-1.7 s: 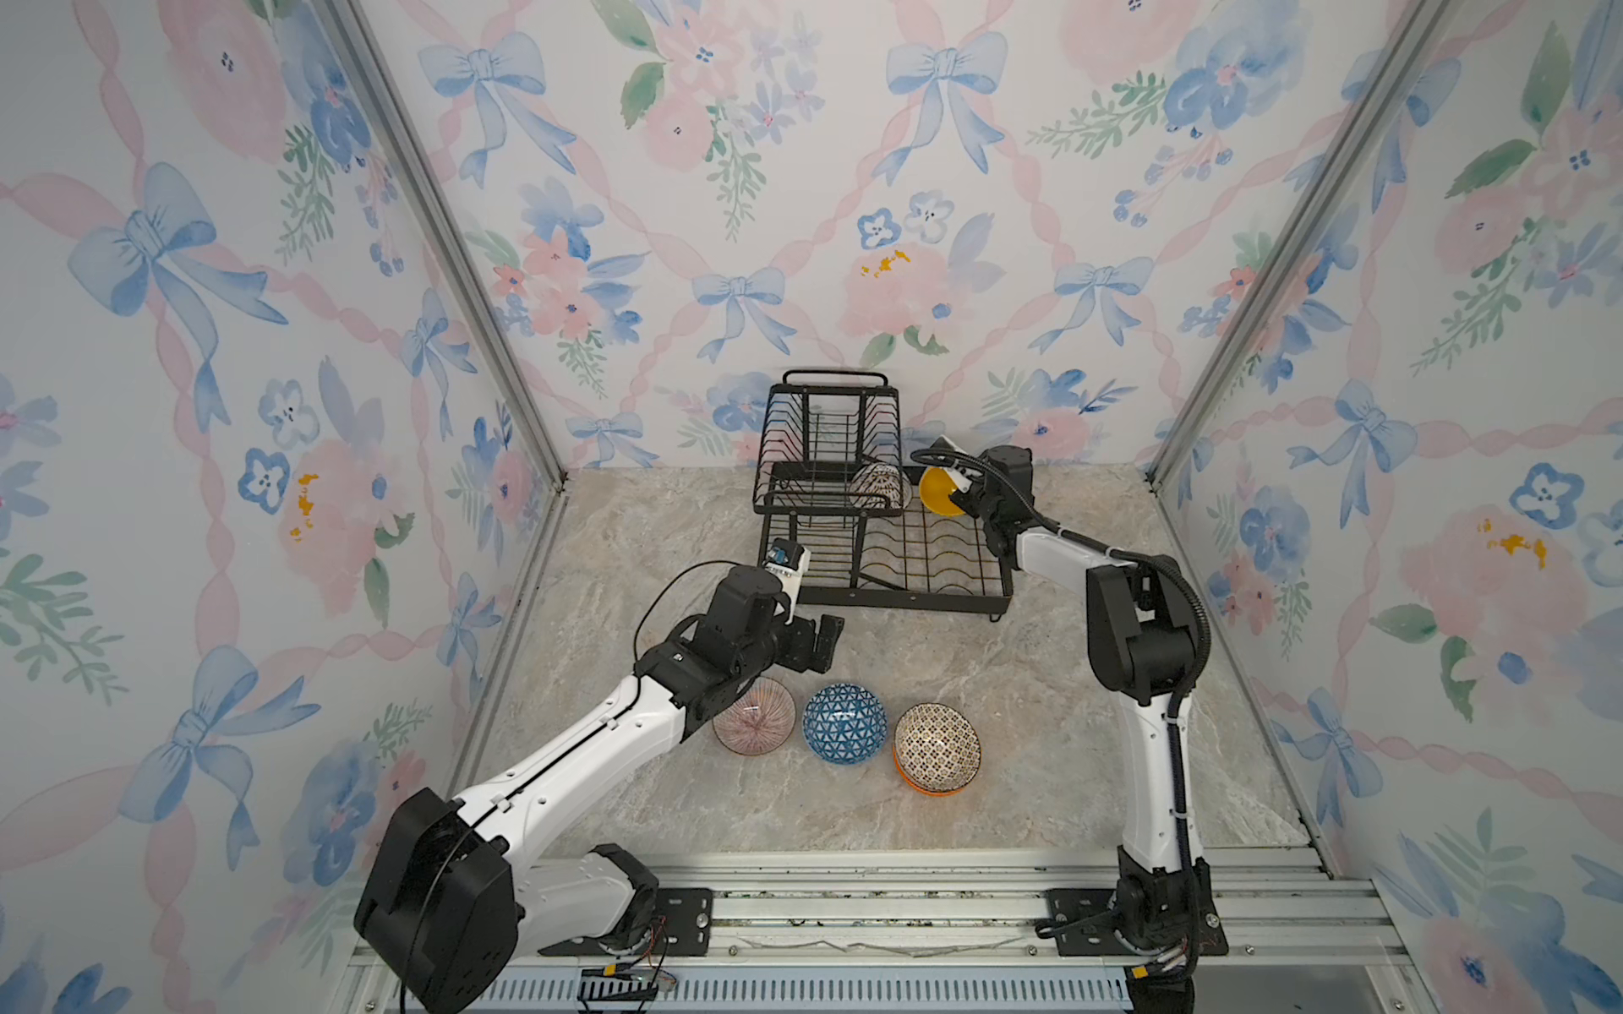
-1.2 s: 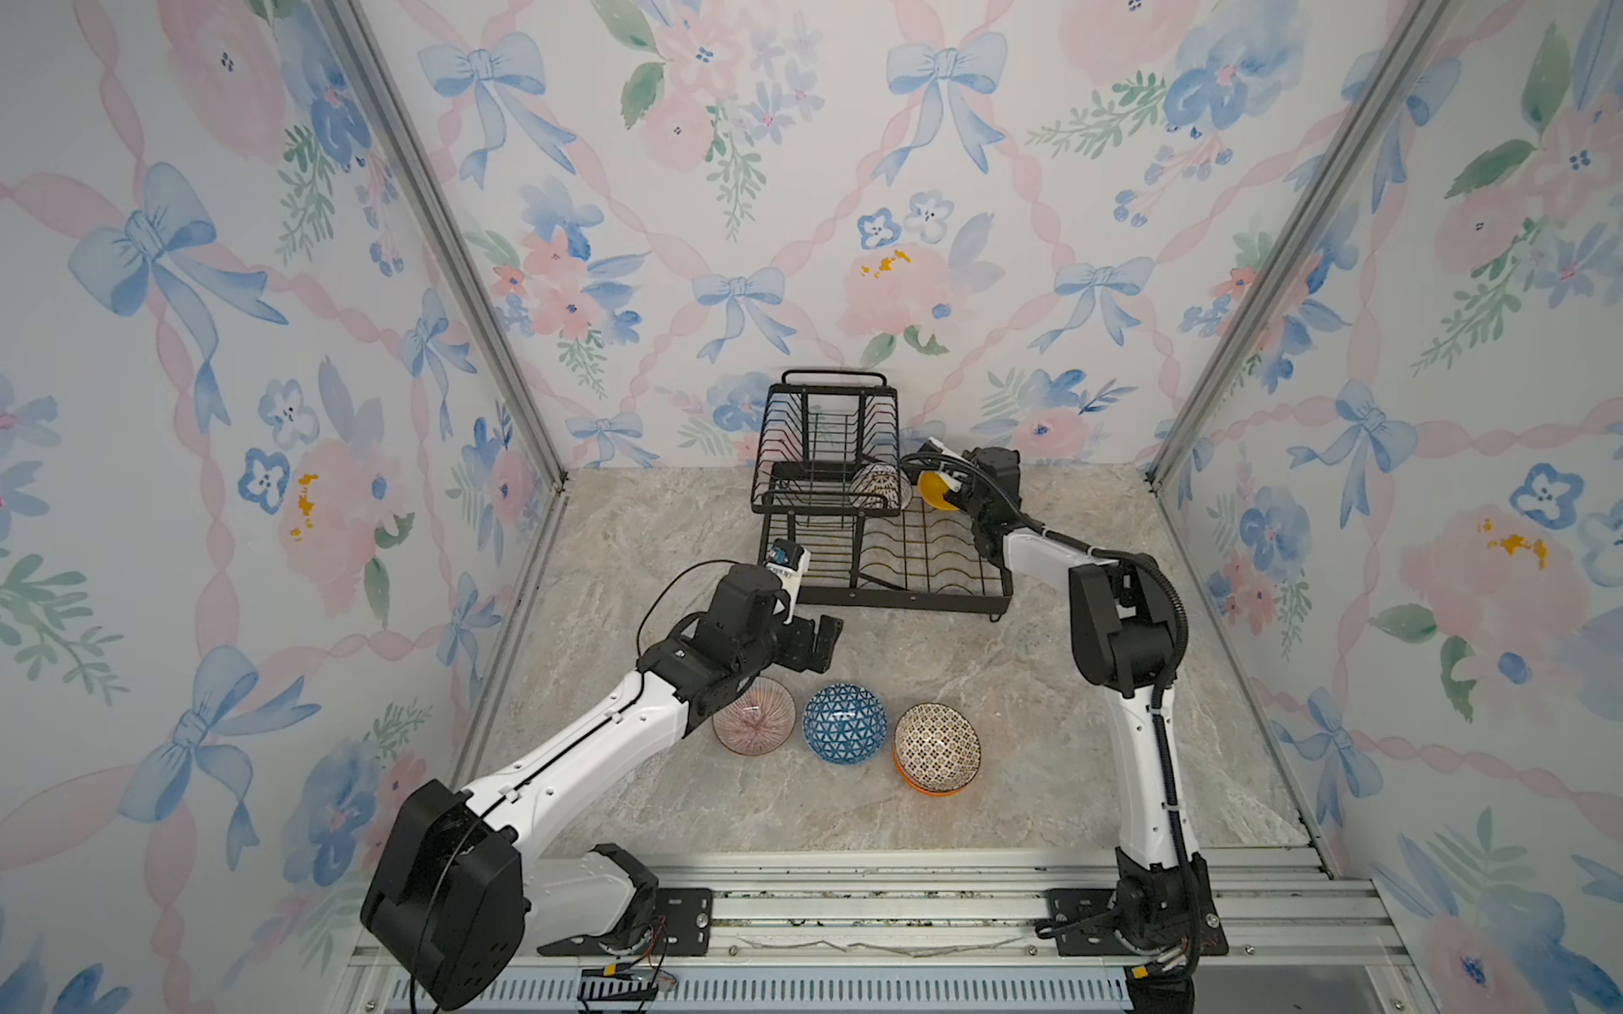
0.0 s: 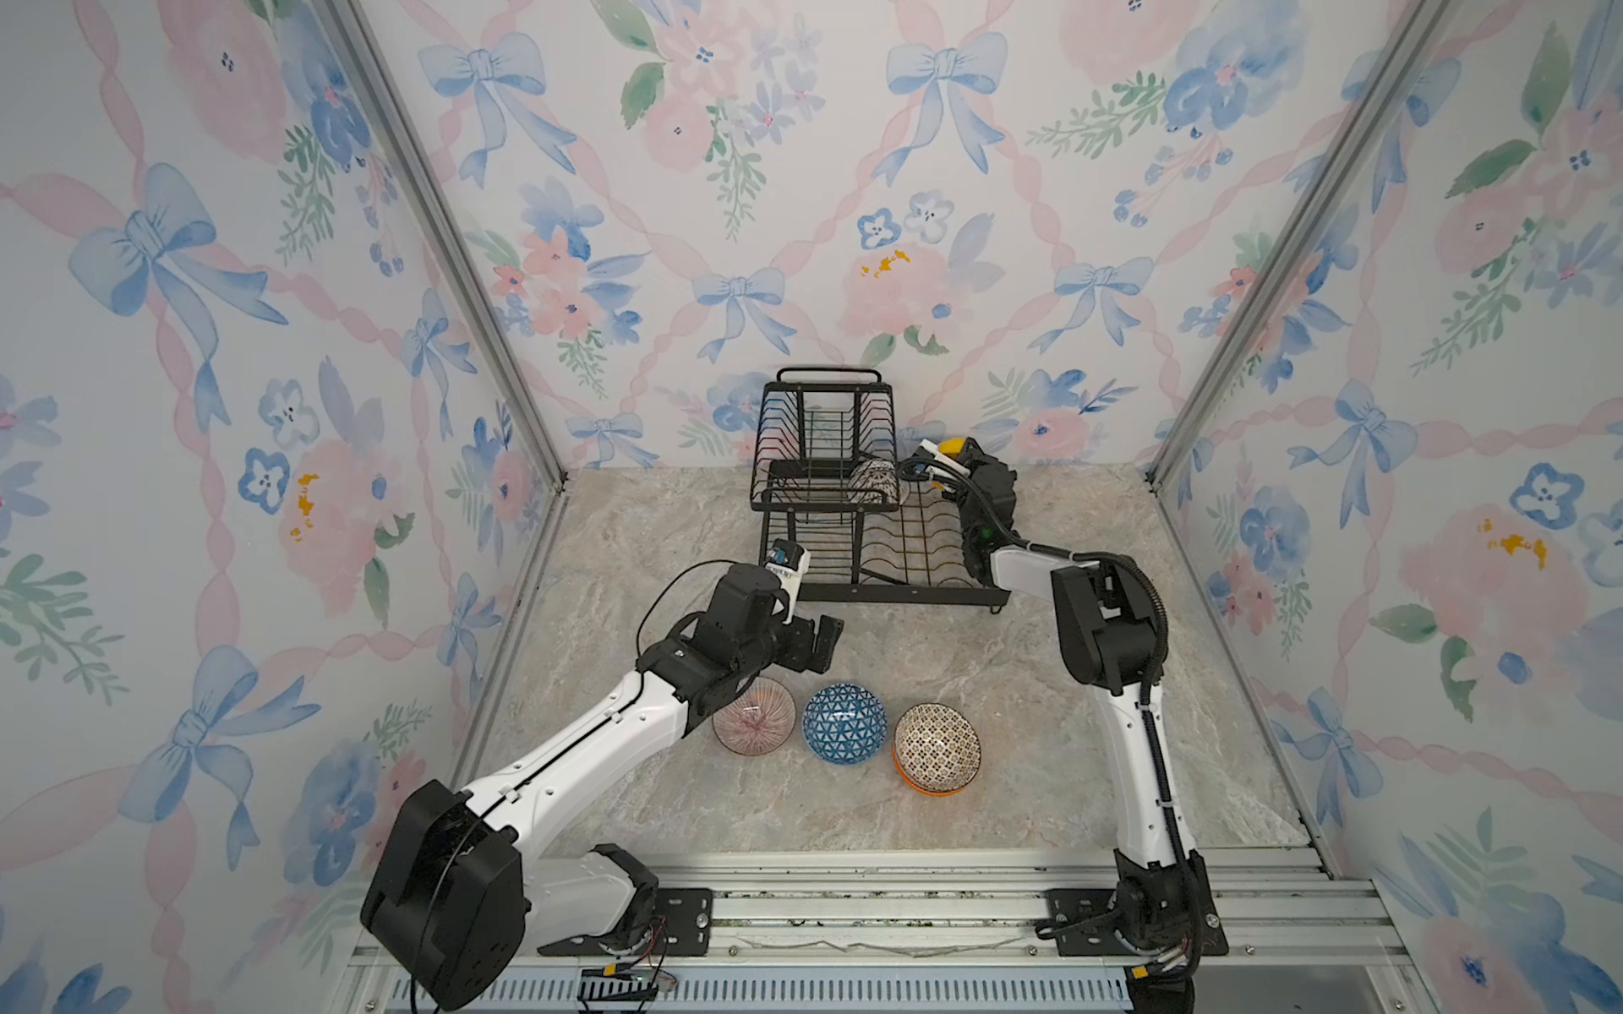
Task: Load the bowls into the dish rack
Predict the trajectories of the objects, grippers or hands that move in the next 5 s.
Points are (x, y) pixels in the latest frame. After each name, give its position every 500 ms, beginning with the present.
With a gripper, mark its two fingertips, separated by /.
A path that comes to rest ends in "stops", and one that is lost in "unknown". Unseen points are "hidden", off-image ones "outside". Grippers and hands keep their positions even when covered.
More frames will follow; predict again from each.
robot's right gripper: (966, 442)/(968, 440) (962, 454)/(965, 451) (955, 456)/(957, 453) (955, 456)/(957, 453) (955, 453)/(957, 451) (952, 456)/(954, 454) (954, 456)/(956, 454) (954, 463)/(956, 460) stops

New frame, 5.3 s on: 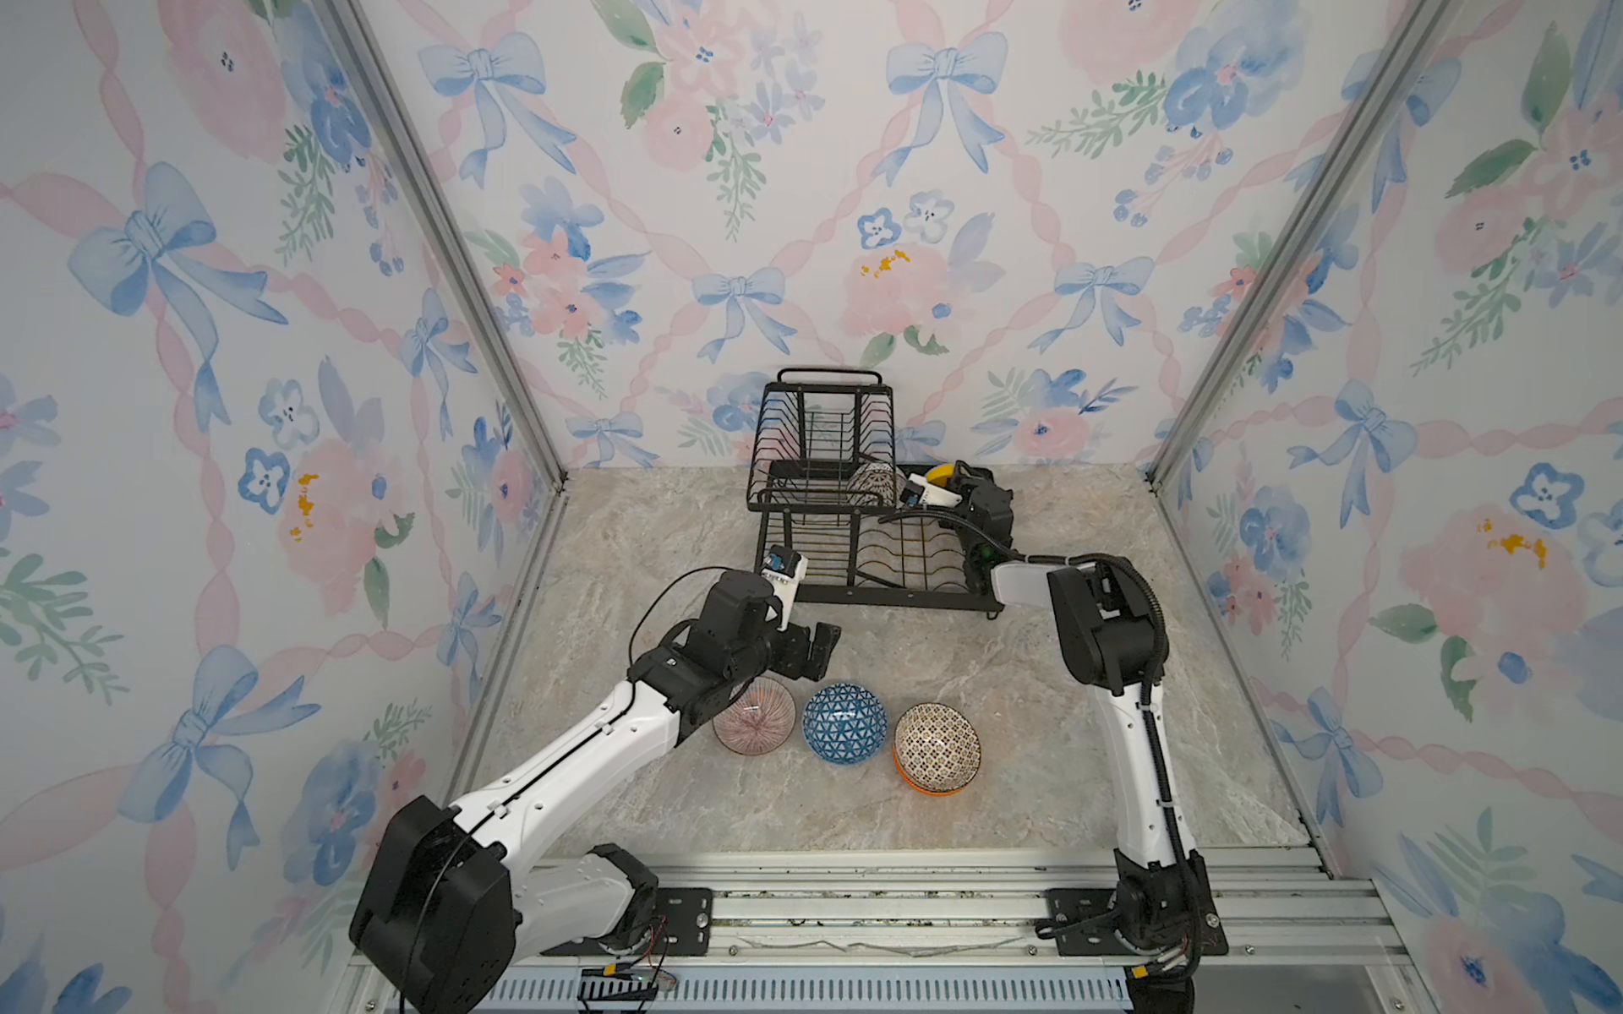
robot's left gripper: (779, 612)/(838, 633) (778, 613)/(837, 634) (772, 615)/(832, 635) (766, 613)/(827, 633) (791, 618)/(849, 644) (847, 669)/(897, 710) (857, 696)/(909, 734) (855, 703)/(908, 738) (862, 705)/(910, 735) (883, 710)/(911, 728) (896, 723)/(914, 735)
robot's right gripper: (950, 478)/(959, 461) (946, 491)/(970, 450) (955, 485)/(984, 445) (968, 489)/(1016, 453) (934, 550)/(996, 521) (937, 595)/(998, 575) (949, 608)/(1010, 592) stops

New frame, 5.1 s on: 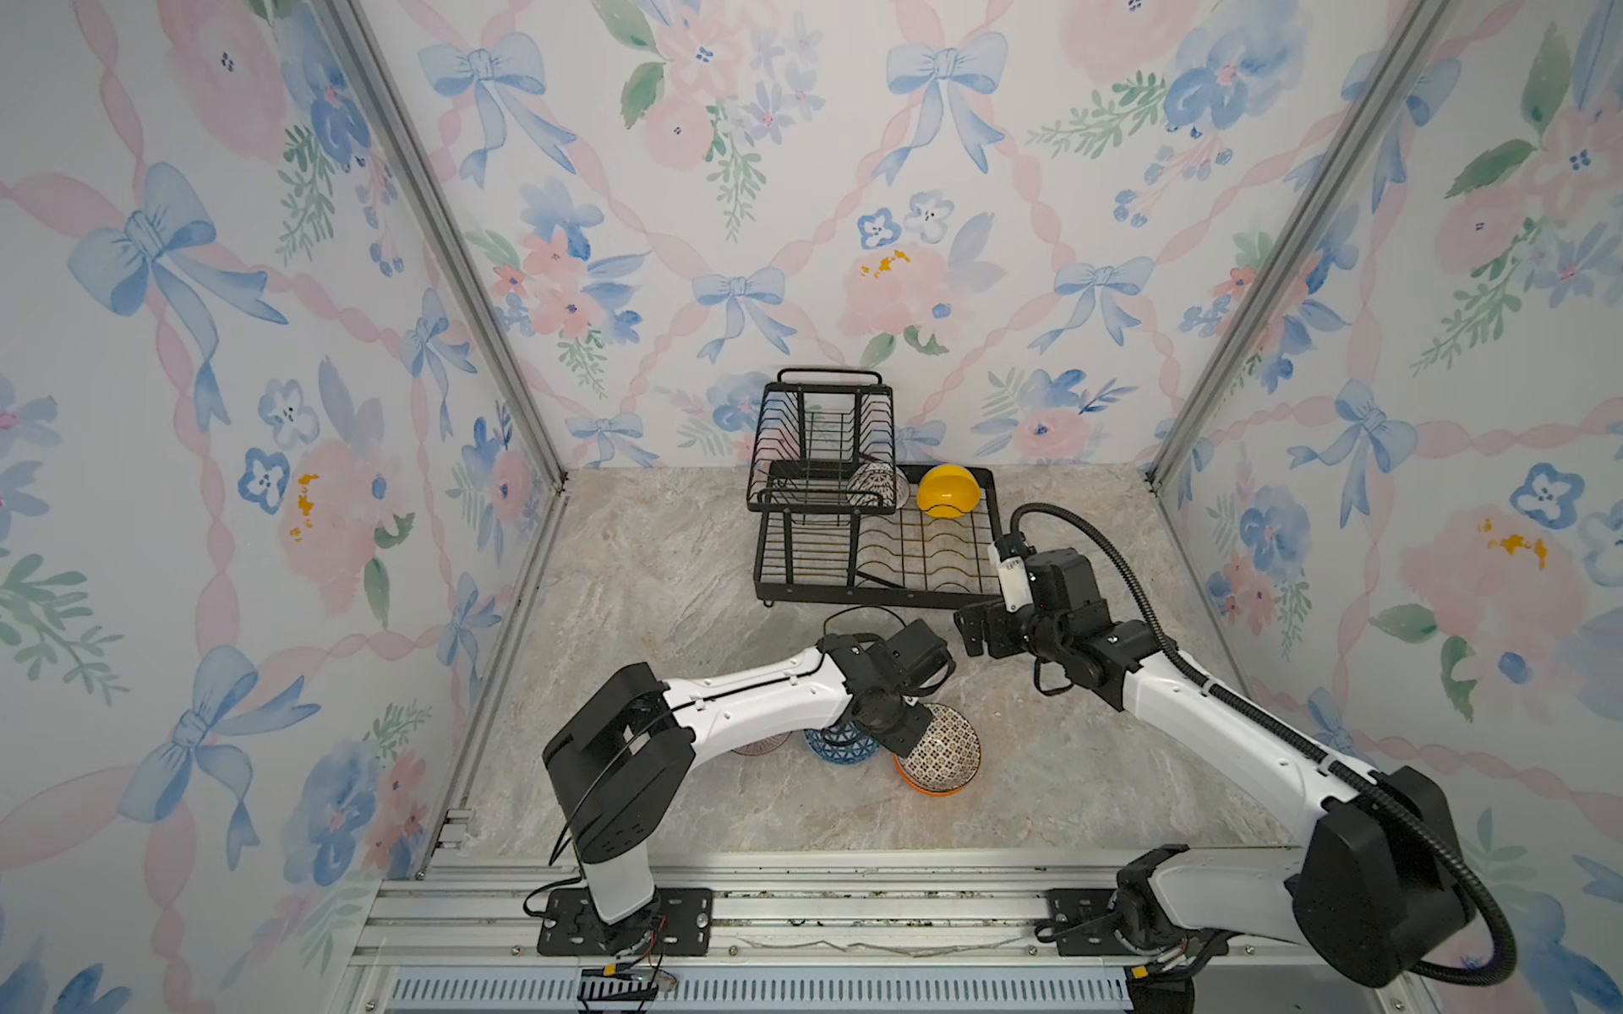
brown and white patterned bowl: (936, 745) (936, 747) (936, 749) (934, 750) (933, 751) (933, 752) (933, 753) (931, 720) (919, 676) (911, 622) (910, 594)
robot's left gripper: (895, 726)/(910, 736) (901, 724)/(909, 730) (906, 722)/(908, 724) (904, 718)/(907, 719) (896, 709)/(918, 726) (899, 723)/(910, 731) (902, 726)/(904, 727) (897, 692)/(899, 694) (886, 663)/(889, 664) (869, 594)/(871, 595) (869, 567)/(872, 568)
robot's right gripper: (957, 617)/(1016, 604) (959, 619)/(1017, 605) (963, 617)/(1022, 604) (963, 616)/(1022, 604) (965, 615)/(1024, 603) (965, 616)/(1024, 604) (968, 615)/(1027, 604) (973, 612)/(1032, 601) (977, 609)/(1037, 598) (955, 585)/(1013, 571) (932, 589)/(980, 581)

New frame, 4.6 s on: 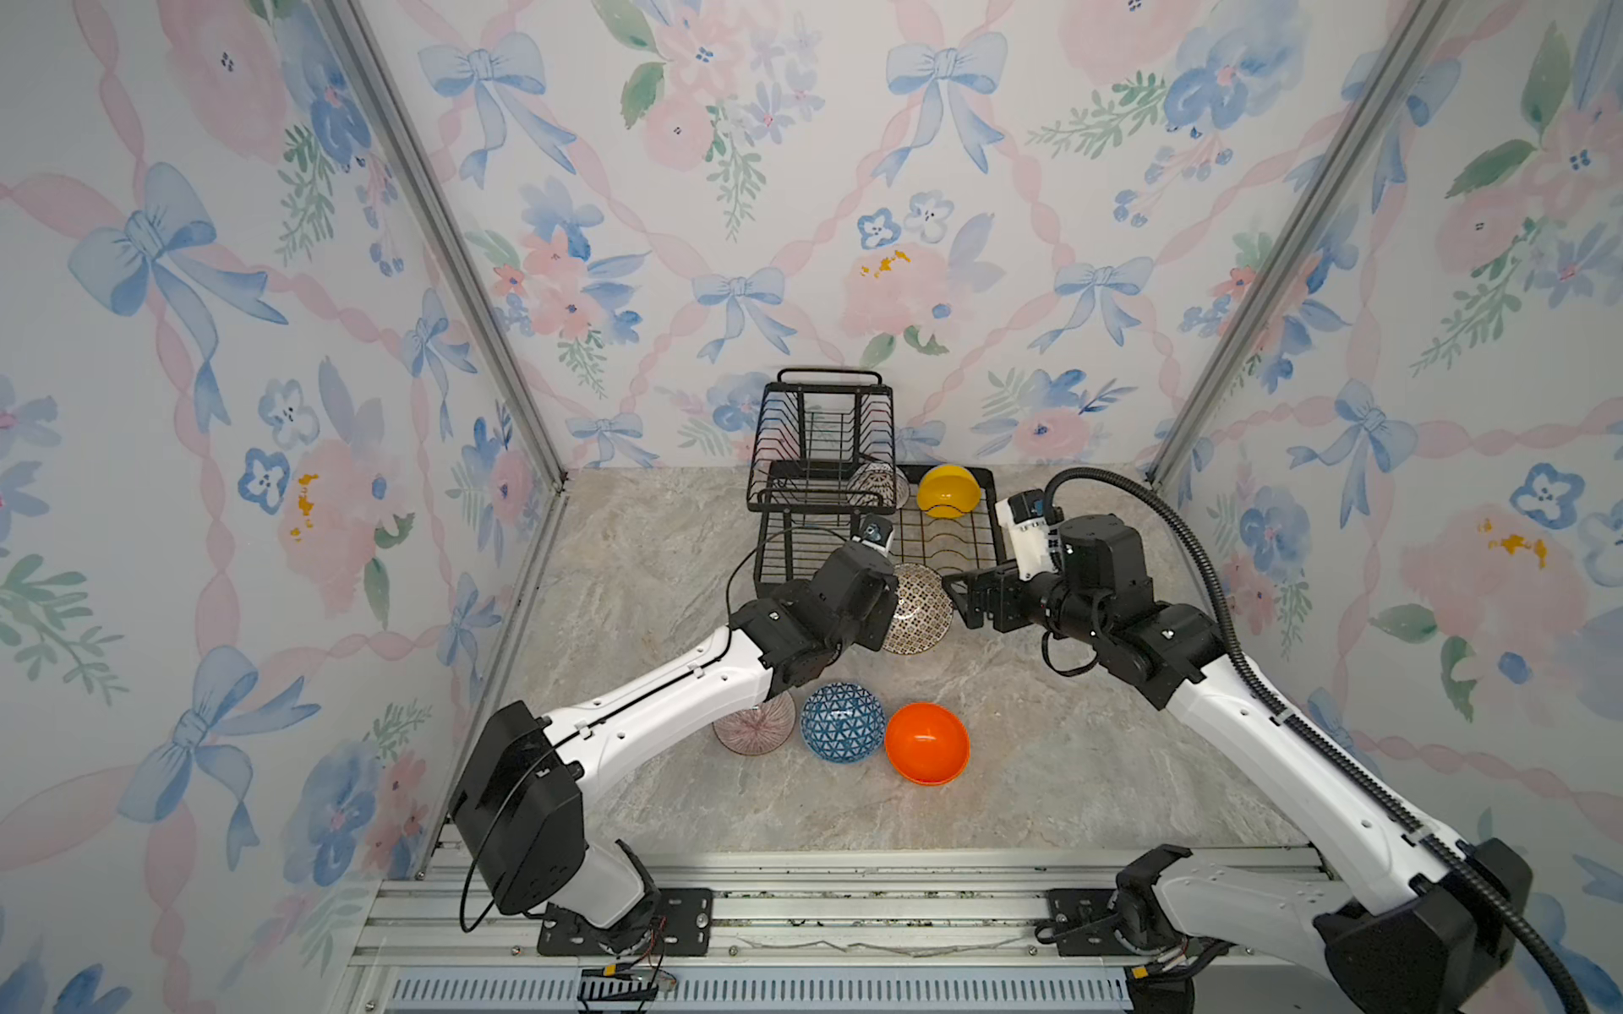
brown and white patterned bowl: (910, 611) (910, 590) (912, 588) (915, 588) (916, 575) (921, 563) (916, 548) (908, 535) (893, 515) (885, 504) (878, 493)
robot's left gripper: (870, 589)/(872, 590) (870, 566)/(872, 567) (876, 569)/(879, 570) (876, 571)/(885, 574) (788, 572)/(848, 590) (775, 593)/(835, 608) (772, 597)/(831, 611) stops
robot's right gripper: (944, 581)/(1002, 567) (931, 590)/(972, 584) (935, 583)/(940, 583) (936, 583)/(940, 582) (942, 555)/(946, 553) (945, 535)/(948, 532) (932, 530)/(935, 527) (917, 515)/(919, 512) (918, 494)/(919, 491) (912, 485)/(914, 482) (903, 485)/(905, 482)

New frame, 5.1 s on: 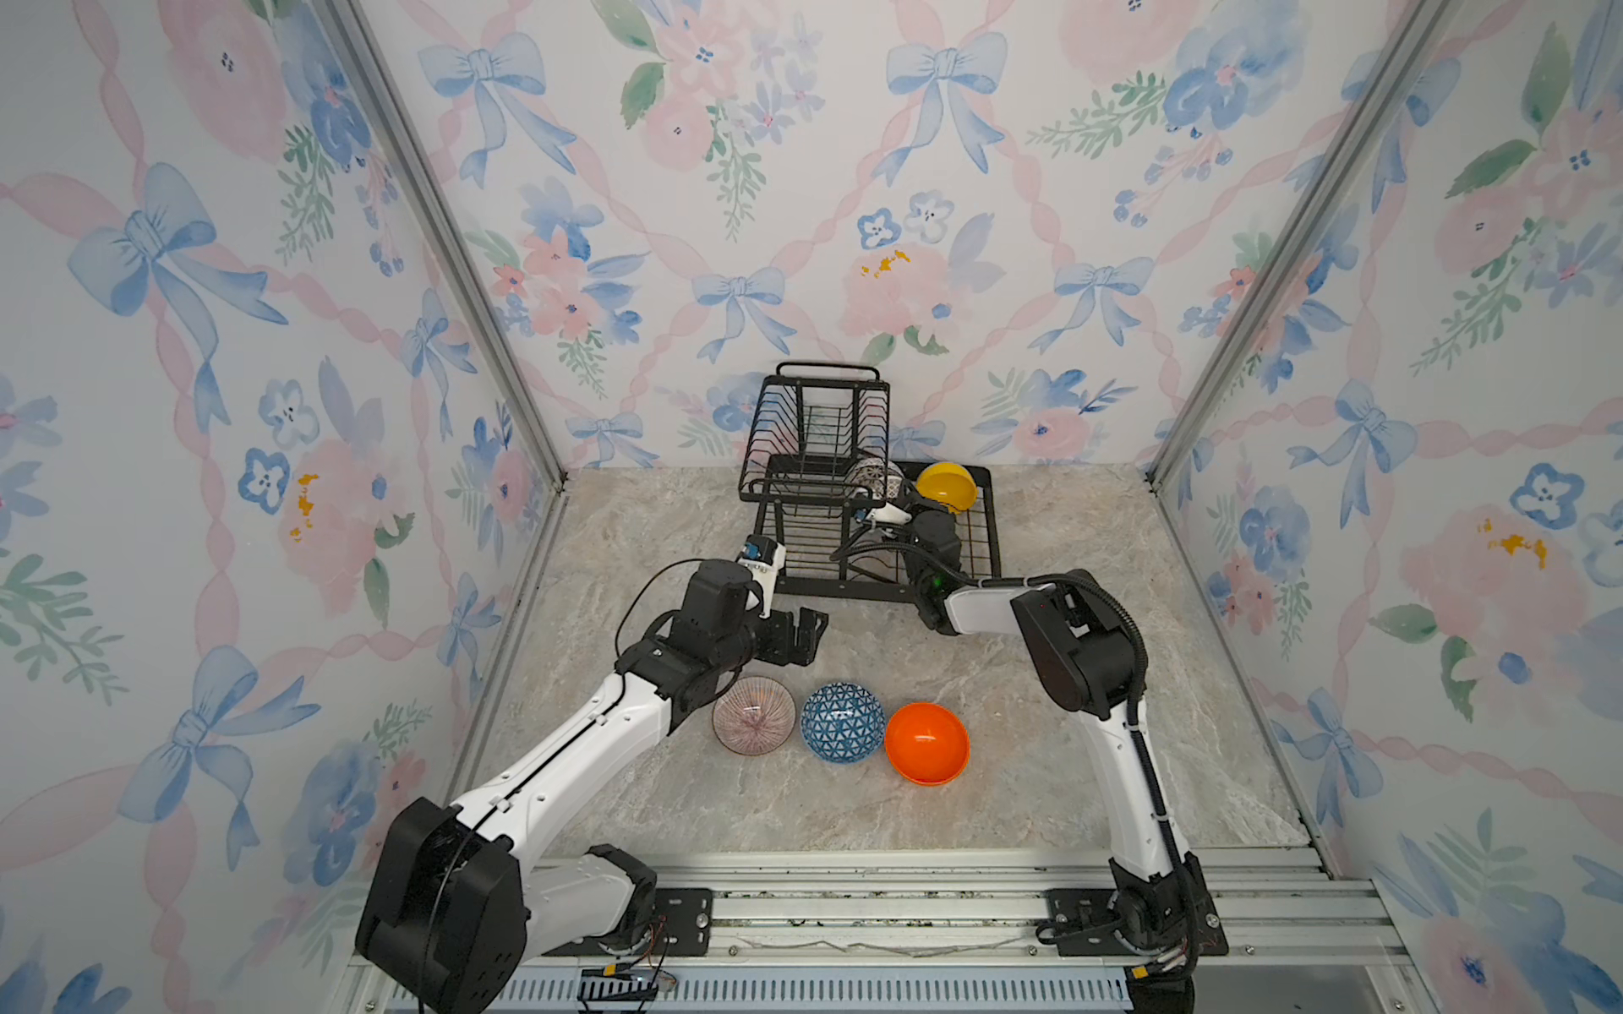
robot's right gripper: (905, 483)/(907, 481) (908, 481)/(910, 479) (899, 482)/(901, 479) (897, 482)/(900, 480) (893, 487)/(901, 479) (893, 487)/(900, 481) (888, 495)/(894, 489) (894, 502)/(910, 485) (899, 519)/(933, 483) (910, 528)/(943, 490) (923, 524)/(961, 485)

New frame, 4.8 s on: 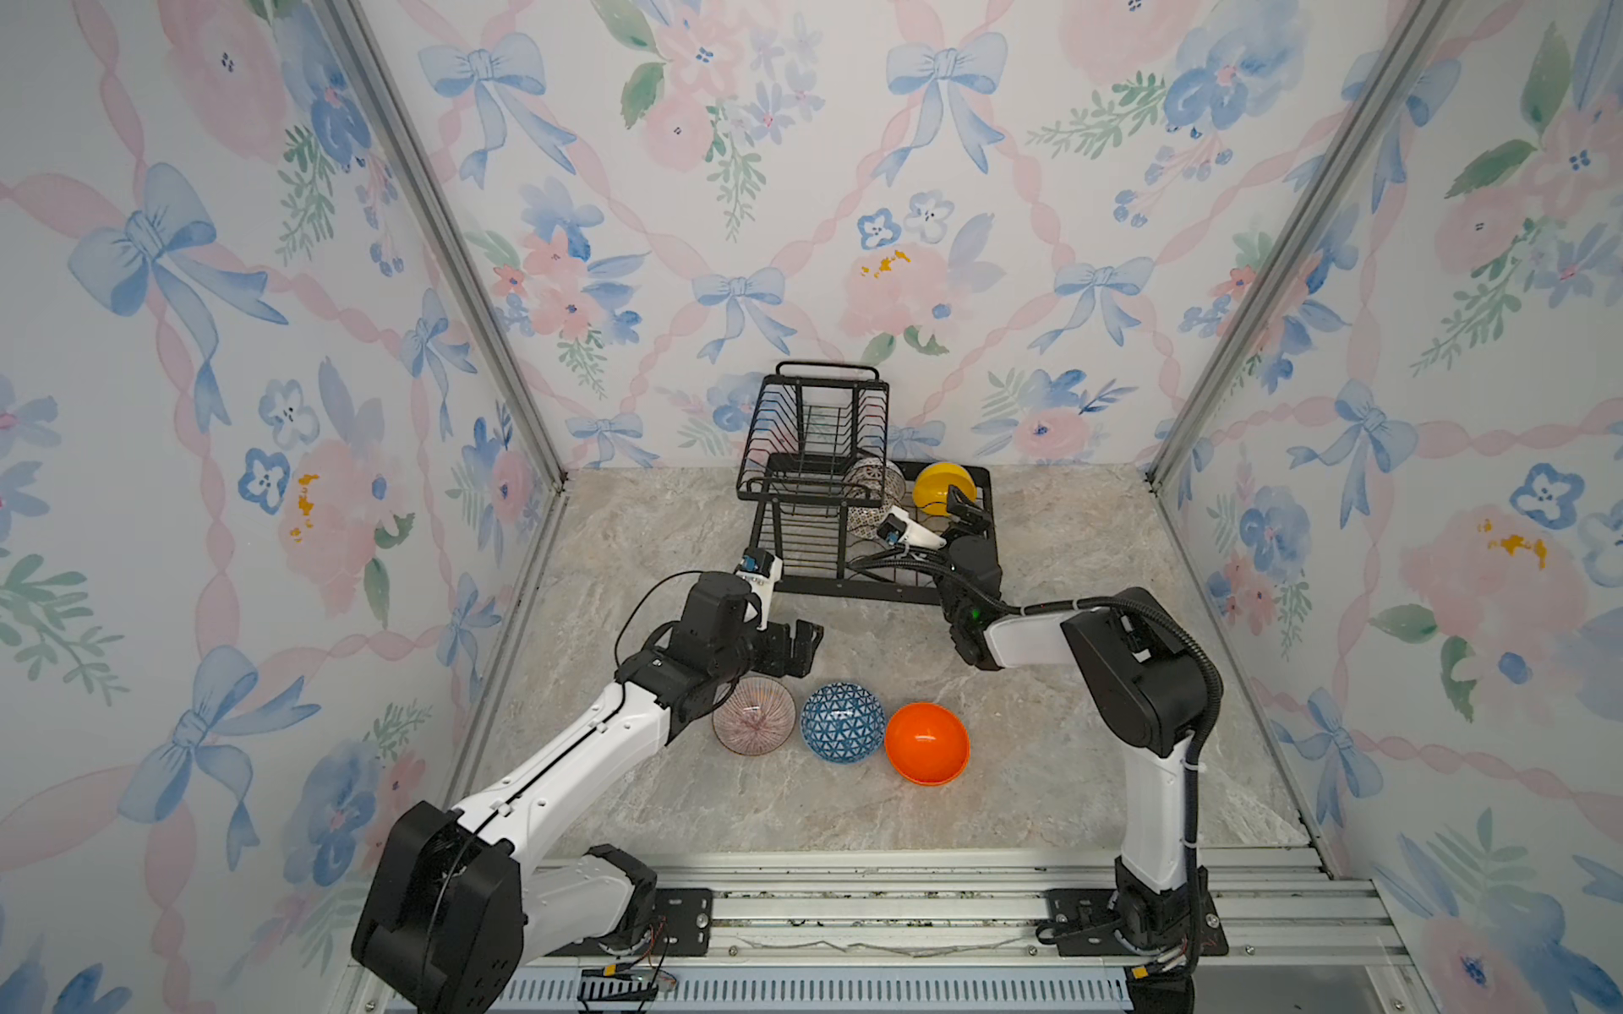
pink bowl: (753, 715) (753, 715) (753, 715) (753, 715) (753, 715) (753, 715) (754, 715) (756, 715) (756, 699) (764, 681) (804, 651)
robot's left gripper: (763, 620)/(821, 633) (741, 634)/(802, 643) (695, 667)/(759, 661) (686, 704)/(749, 692) (689, 720)/(739, 709) (702, 728)/(737, 720) (712, 724)/(733, 720) (723, 718)/(726, 718) (715, 715)/(717, 714) (732, 673)/(735, 673) (763, 643)/(766, 644)
robot's right gripper: (919, 525)/(954, 487) (922, 530)/(967, 489) (912, 568)/(970, 528) (905, 594)/(964, 562) (882, 606)/(936, 578) (891, 608)/(946, 582) (902, 610)/(958, 587) (906, 610)/(962, 587) stops

